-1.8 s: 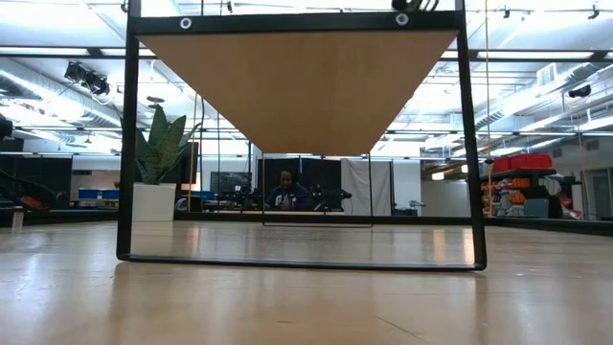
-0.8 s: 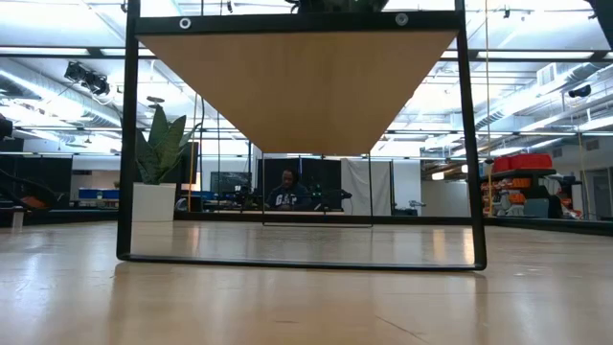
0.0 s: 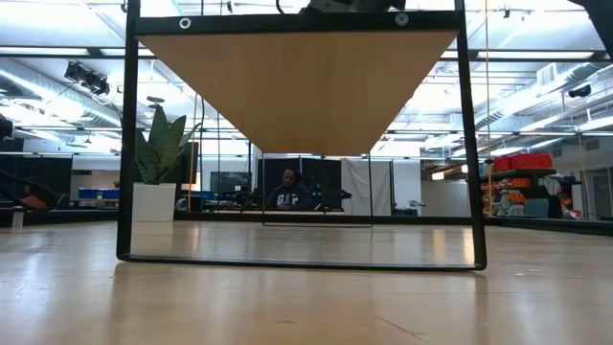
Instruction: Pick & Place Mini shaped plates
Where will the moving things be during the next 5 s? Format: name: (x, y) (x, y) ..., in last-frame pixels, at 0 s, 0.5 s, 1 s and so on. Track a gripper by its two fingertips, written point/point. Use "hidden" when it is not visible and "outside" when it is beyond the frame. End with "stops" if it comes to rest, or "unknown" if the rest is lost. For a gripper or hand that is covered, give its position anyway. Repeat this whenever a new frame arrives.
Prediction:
right gripper: (299, 49)/(328, 49) (306, 51)/(324, 51) (305, 51)/(324, 51) (301, 51)/(328, 51) (296, 43)/(328, 43) (293, 21)/(326, 21) outside outside (451, 48)/(453, 52) (470, 84)/(472, 88) (478, 96)/(479, 100)

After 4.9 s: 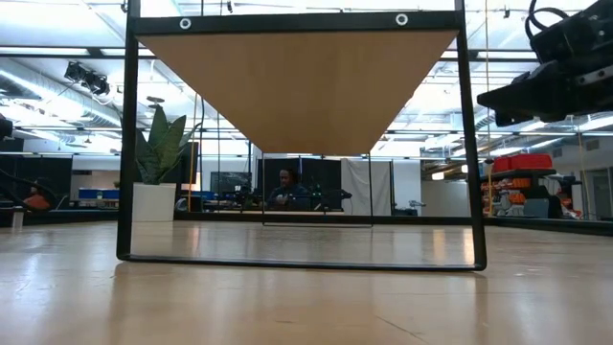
left gripper: outside outside outside outside outside outside outside outside outside (145, 11)/(142, 14) (148, 28)/(145, 32)
right gripper: (477, 98)/(478, 102) (482, 91)/(483, 95) (485, 83)/(486, 87) (486, 79)/(487, 83) stops

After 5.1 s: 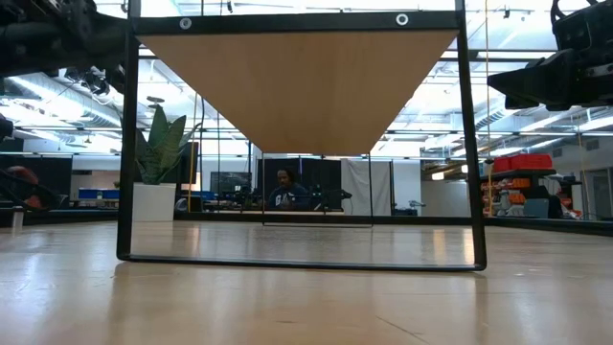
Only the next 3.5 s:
left gripper: (149, 34)/(147, 37) (150, 44)/(147, 48) (151, 45)/(148, 49) (157, 65)/(154, 69) stops

